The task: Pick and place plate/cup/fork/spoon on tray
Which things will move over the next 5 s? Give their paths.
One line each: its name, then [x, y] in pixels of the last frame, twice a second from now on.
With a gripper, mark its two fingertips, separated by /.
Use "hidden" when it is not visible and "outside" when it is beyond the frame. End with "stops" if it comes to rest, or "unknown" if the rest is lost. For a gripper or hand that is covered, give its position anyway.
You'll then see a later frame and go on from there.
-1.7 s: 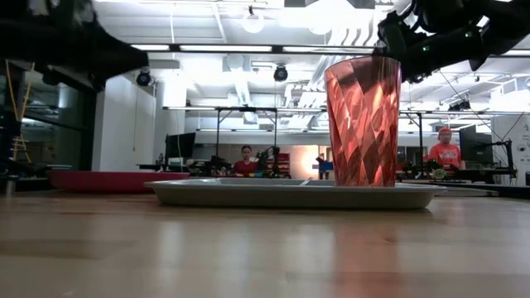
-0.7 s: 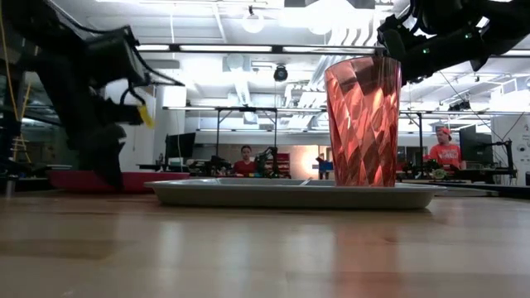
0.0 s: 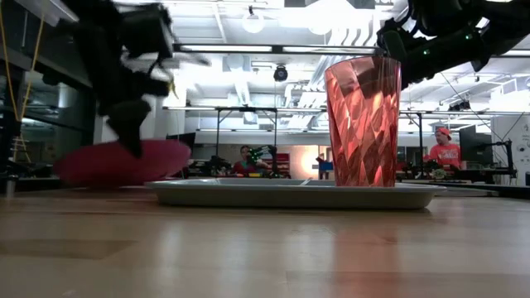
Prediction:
red plate: [123, 163] [203, 145] [261, 150] [278, 176] [281, 181] [285, 181] [285, 181] [275, 181] [261, 180] stops
robot's left gripper: [138, 153]/[138, 153] [211, 95]/[211, 95] [237, 163]/[237, 163] [243, 177]/[241, 178] [246, 161]/[239, 171] [233, 113]/[227, 122] [254, 167]/[254, 168] [248, 177]/[248, 177] [252, 175]/[252, 175] [259, 135]/[259, 135] [180, 166]/[180, 166]
robot's right gripper: [344, 90]/[344, 90] [344, 92]/[344, 92] [344, 92]/[344, 92] [344, 92]/[344, 92] [344, 92]/[344, 92] [343, 98]/[343, 98] [343, 100]/[343, 100] stops

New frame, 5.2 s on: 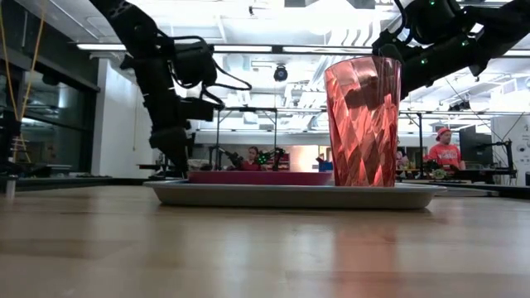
fork with wooden handle: hidden hidden hidden hidden hidden hidden hidden hidden hidden [165, 116] [248, 130]
robot's left gripper: [183, 171]/[183, 171] [195, 170]/[195, 170] [184, 119]/[184, 119] [52, 159]/[52, 154] outside outside outside outside [39, 152]/[41, 151] [183, 108]/[185, 108] [251, 128]/[252, 129]
robot's right gripper: [344, 104]/[344, 104] [344, 104]/[344, 104] [344, 105]/[344, 105] [345, 105]/[345, 105] [345, 105]/[345, 105] [345, 106]/[345, 106] [345, 106]/[345, 106] [345, 106]/[345, 106] [345, 106]/[345, 106] [345, 110]/[345, 110] [344, 116]/[344, 116]

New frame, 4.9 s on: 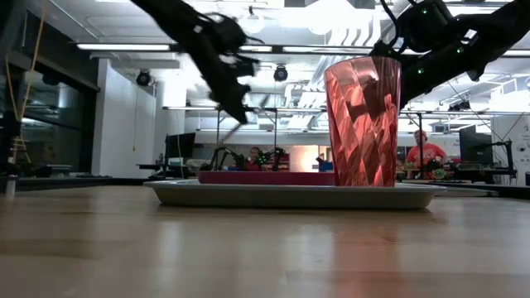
fork with wooden handle: [243, 123] [266, 159] [276, 161] hidden hidden hidden hidden hidden hidden hidden hidden
robot's left gripper: [242, 121]/[243, 122] [266, 156]/[267, 157] [272, 161]/[273, 162] [265, 164]/[265, 165] [261, 174]/[262, 175] [238, 163]/[238, 163] [213, 177]/[213, 177] [212, 178]/[212, 178] [213, 187]/[213, 187] [225, 182]/[225, 182] [231, 175]/[231, 175]

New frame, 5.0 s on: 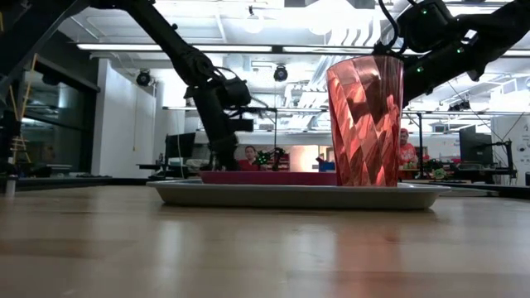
robot's left gripper: [231, 175]/[231, 175] [233, 183]/[233, 183] [242, 175]/[242, 175] [250, 123]/[250, 123] [235, 94]/[235, 94] [230, 83]/[230, 83] [230, 83]/[230, 83] [230, 83]/[230, 83] [229, 86]/[229, 86] [225, 68]/[225, 68] [193, 51]/[193, 51]
robot's right gripper: [344, 117]/[345, 117] [345, 117]/[345, 117] [344, 115]/[344, 115] [336, 125]/[336, 125] [321, 173]/[321, 173] [318, 177]/[318, 177] [311, 177]/[311, 177] [309, 177]/[309, 177] [323, 161]/[323, 161] [330, 134]/[330, 134] [326, 119]/[326, 119]

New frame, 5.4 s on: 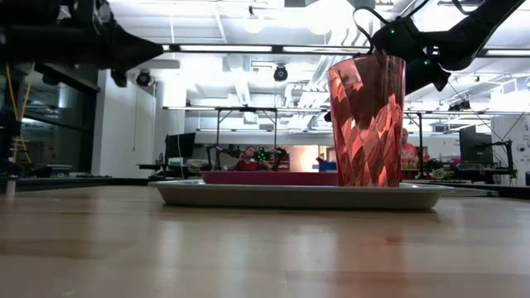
robot's left gripper: [163, 51]/[163, 51] [147, 52]/[147, 52] [138, 48]/[138, 48] [140, 55]/[140, 55] [140, 56]/[140, 55] [140, 55]/[140, 55] [140, 56]/[140, 56] [133, 72]/[133, 72] [130, 65]/[130, 65] stops
robot's right gripper: [325, 119]/[325, 119] [325, 119]/[325, 119] [346, 105]/[346, 105] [372, 77]/[372, 77] [390, 98]/[390, 98] [410, 92]/[410, 92] [414, 76]/[414, 76] stops

